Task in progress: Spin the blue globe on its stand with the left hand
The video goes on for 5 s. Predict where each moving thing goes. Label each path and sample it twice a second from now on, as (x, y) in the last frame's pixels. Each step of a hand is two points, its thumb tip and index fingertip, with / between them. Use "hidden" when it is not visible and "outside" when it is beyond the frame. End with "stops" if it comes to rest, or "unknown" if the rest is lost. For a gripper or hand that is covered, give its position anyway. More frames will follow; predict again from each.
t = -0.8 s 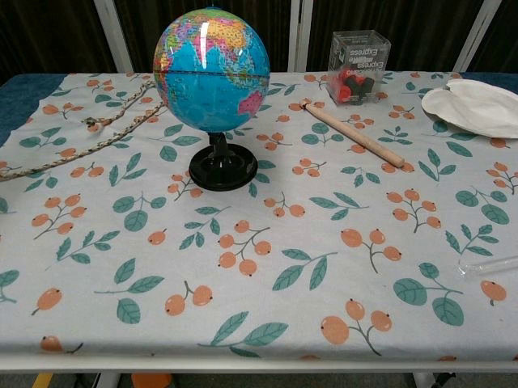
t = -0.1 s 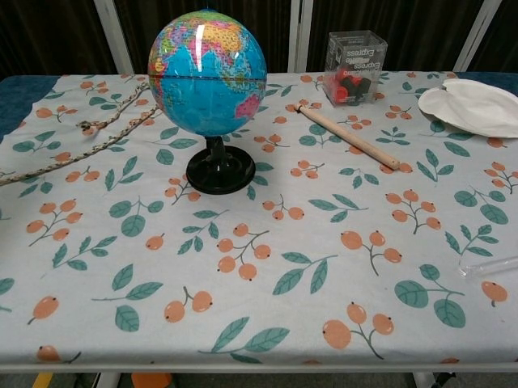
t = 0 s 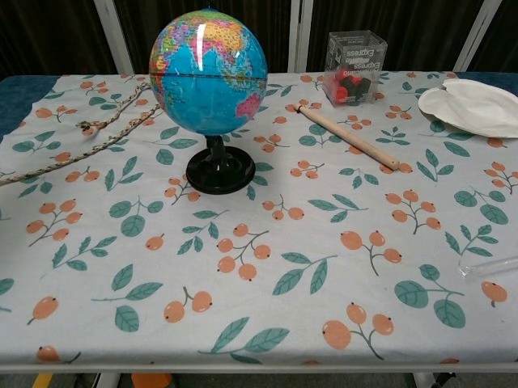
left robot hand: outside outside (164, 148)/(240, 19) (162, 150)/(232, 24) (156, 154)/(223, 30) (128, 149)/(186, 27) (117, 128)/(163, 9) (140, 136)/(193, 12) (141, 144)/(199, 19) (101, 126)/(116, 15) (132, 133)/(188, 0)

